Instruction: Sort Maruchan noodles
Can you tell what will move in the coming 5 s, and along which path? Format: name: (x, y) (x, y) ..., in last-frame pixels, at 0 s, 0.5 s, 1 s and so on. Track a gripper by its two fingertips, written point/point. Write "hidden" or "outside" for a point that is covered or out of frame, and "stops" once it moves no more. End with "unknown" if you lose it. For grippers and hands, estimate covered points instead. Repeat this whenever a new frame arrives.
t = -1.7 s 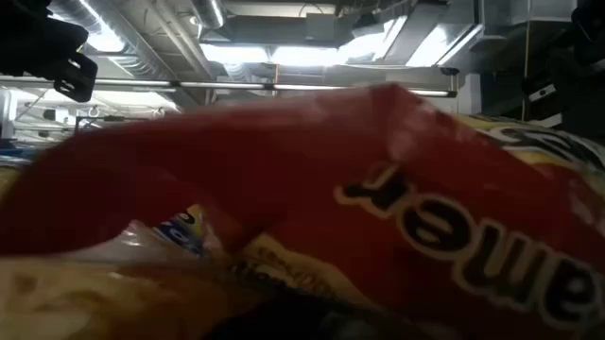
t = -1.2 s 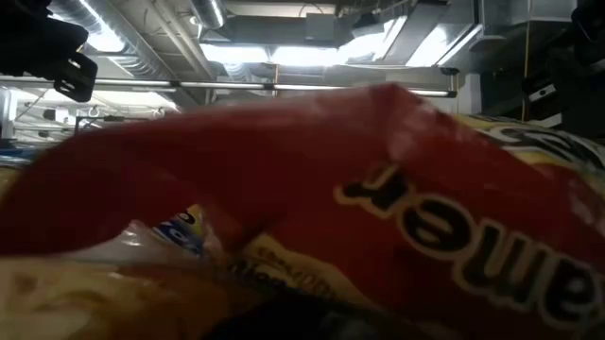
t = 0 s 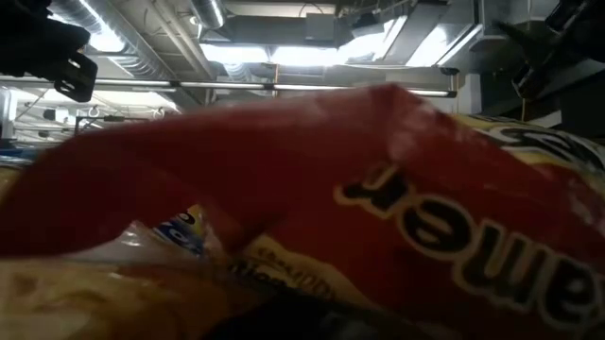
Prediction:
robot's left gripper: (87, 38)/(87, 38) outside outside outside outside outside outside outside outside outside outside
robot's right gripper: outside/(491, 20) outside/(487, 16) outside outside outside (339, 122)/(350, 119) (321, 195)/(330, 180) (329, 213)/(337, 191) (355, 221)/(359, 209) (342, 167)/(342, 166) (401, 94)/(402, 93)

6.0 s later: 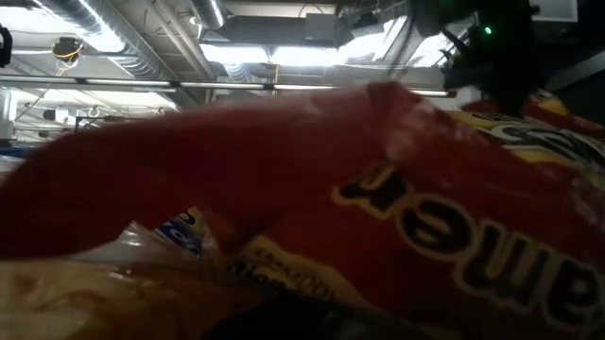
orange ramen packet: hidden hidden hidden hidden hidden hidden hidden (439, 108) (354, 93) hidden hidden
robot's right gripper: (528, 131)/(531, 129) (559, 157)/(577, 145) (427, 89)/(450, 95) (442, 94)/(443, 105) (478, 192)/(459, 173) (454, 247)/(442, 208) (453, 224)/(451, 215) (414, 146)/(414, 146) (311, 89)/(311, 89) (323, 117)/(323, 117) (349, 150)/(350, 151)

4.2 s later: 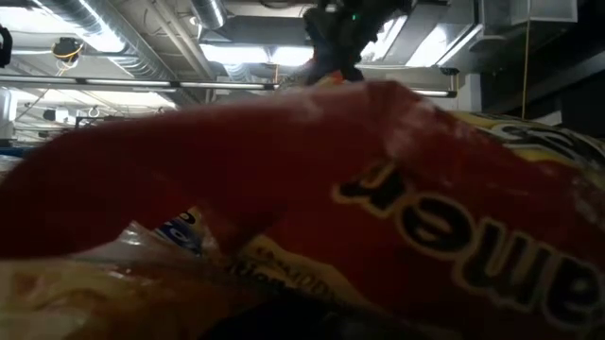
robot's right gripper: (305, 93)/(306, 94) (331, 128)/(332, 129) (356, 158)/(358, 159) (356, 172)/(365, 177) (345, 148)/(361, 158) (344, 147)/(349, 149) (352, 173)/(356, 172) (351, 162)/(351, 162) (348, 143)/(349, 145) (346, 182)/(351, 178) (351, 184)/(351, 183)

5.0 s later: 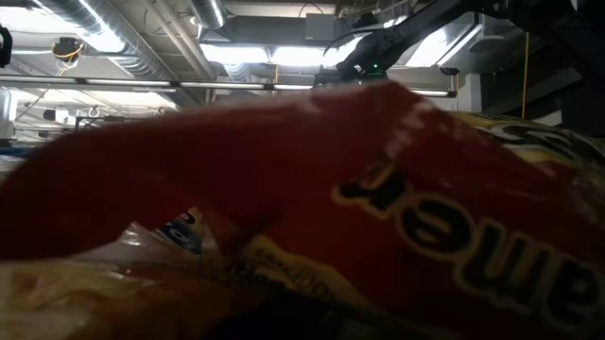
robot's right gripper: (351, 184)/(351, 183) (338, 161)/(338, 161) (324, 149)/(324, 149) (315, 158)/(315, 158) (322, 166)/(325, 168) (344, 172)/(360, 176) (311, 133)/(321, 137) (298, 160)/(317, 164) (310, 167)/(313, 168) (309, 126)/(309, 126) (295, 155)/(319, 159)

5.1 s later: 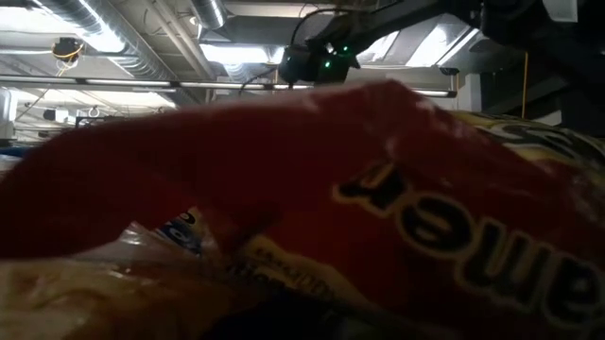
orange ramen packet: hidden hidden hidden (289, 97) (291, 29) hidden hidden hidden hidden hidden hidden
robot's left gripper: outside outside outside outside outside outside outside outside outside outside (281, 32)/(282, 16)
robot's right gripper: (296, 165)/(324, 166) (305, 189)/(316, 189) (302, 170)/(302, 170) (292, 111)/(292, 111) (301, 16)/(301, 16) outside outside outside outside outside outside

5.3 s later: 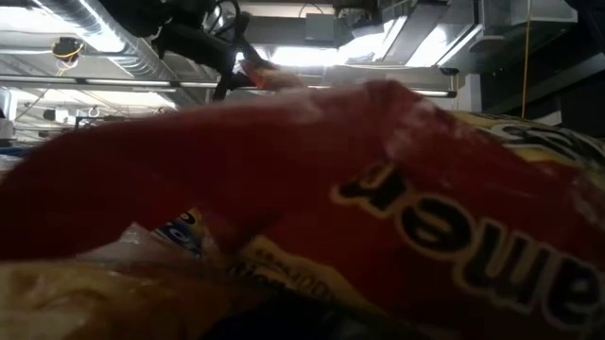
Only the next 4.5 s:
orange ramen packet: (273, 80) (273, 77) (255, 83) (250, 64) (246, 44) (250, 24) (253, 4) (262, 0) hidden hidden
robot's left gripper: (272, 83)/(277, 69) (271, 90)/(276, 77) (256, 93)/(264, 80) (242, 76)/(251, 66) (240, 52)/(247, 39) outside outside outside outside outside
robot's right gripper: outside/(334, 3) (338, 13)/(346, 29) (335, 31)/(344, 46) (305, 25)/(311, 43) (288, 20)/(291, 40) outside/(280, 9) outside/(269, 3) outside/(258, 5) outside/(266, 19) outside

